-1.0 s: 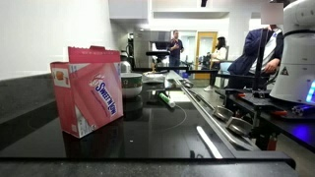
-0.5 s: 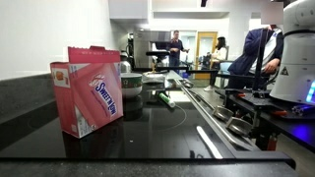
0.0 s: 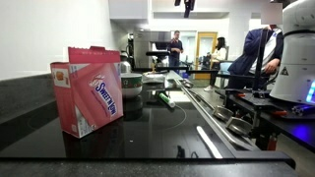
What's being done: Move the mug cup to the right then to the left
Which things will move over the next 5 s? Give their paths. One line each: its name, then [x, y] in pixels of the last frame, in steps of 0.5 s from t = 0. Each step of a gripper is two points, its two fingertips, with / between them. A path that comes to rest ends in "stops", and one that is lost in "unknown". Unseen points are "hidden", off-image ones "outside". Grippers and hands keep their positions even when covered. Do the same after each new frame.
green and white mug: [129, 85] [129, 85] [129, 85] [129, 85] [129, 85] [130, 85] [130, 81] [139, 81] [145, 80] [149, 80] [150, 81]
gripper: [185, 17]/[177, 6] [167, 50]/[153, 45] [151, 67]/[134, 65] [148, 75]/[130, 75] [145, 79]/[135, 80] [142, 80]/[140, 80] [143, 76]/[141, 76] [151, 75]/[149, 76] [157, 76]/[156, 76] [161, 76]/[159, 76] [162, 77]/[160, 77]

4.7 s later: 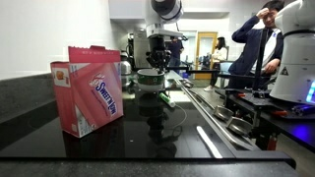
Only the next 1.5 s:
green and white mug: [151, 81] [149, 82] [146, 85] [143, 88]
gripper: [162, 76]/[160, 76] [160, 77]/[159, 77] [157, 80]/[156, 81] [152, 81]/[151, 81]

